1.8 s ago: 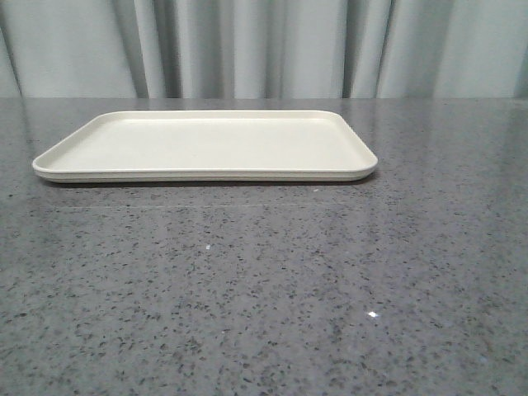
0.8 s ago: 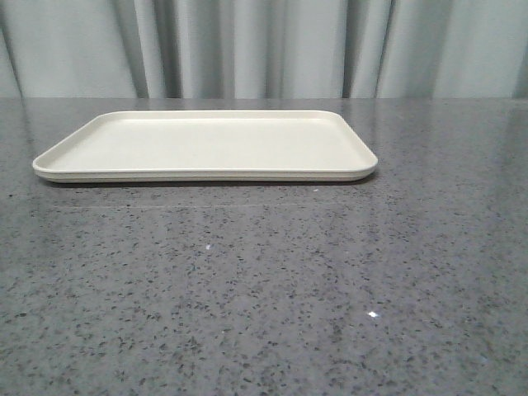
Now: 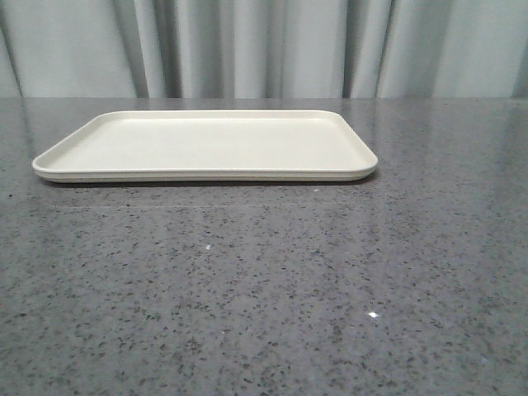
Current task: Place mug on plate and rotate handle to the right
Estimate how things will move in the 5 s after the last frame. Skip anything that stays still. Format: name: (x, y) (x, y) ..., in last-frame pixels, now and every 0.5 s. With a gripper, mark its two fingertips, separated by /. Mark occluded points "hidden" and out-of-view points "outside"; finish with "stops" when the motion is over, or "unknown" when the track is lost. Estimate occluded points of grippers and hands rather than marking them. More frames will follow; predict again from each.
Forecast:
white smiley mug with black handle: hidden hidden hidden hidden hidden hidden hidden hidden (44, 34) (129, 72) (214, 111)

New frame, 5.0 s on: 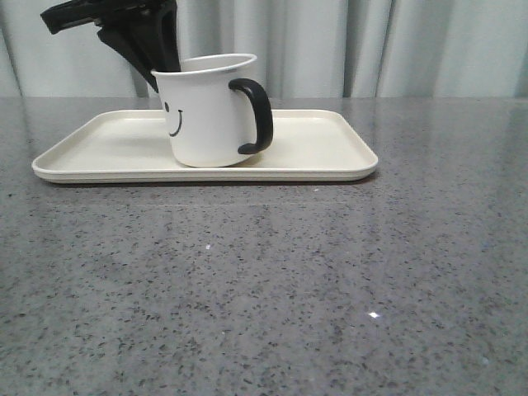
left gripper: (163, 96)/(175, 92) (164, 97)/(176, 93) (160, 75)/(183, 69) (148, 23)/(196, 12) outside outside outside outside outside outside outside

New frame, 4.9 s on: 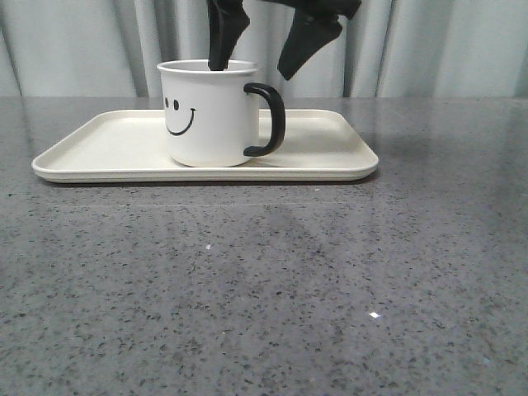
white smiley mug with black handle: (217, 114) (217, 114) (216, 98) (215, 79) (211, 92) (218, 91) (217, 100) (215, 109) (215, 112) stops
right gripper: (216, 71)/(285, 78) (229, 87)/(268, 93) (229, 74)/(251, 76) (225, 52)/(235, 51) (208, 72)/(219, 68) (213, 70)/(223, 67) (212, 81)/(222, 78) (211, 90)/(221, 87) (214, 84)/(227, 80) (230, 39)/(254, 32) outside

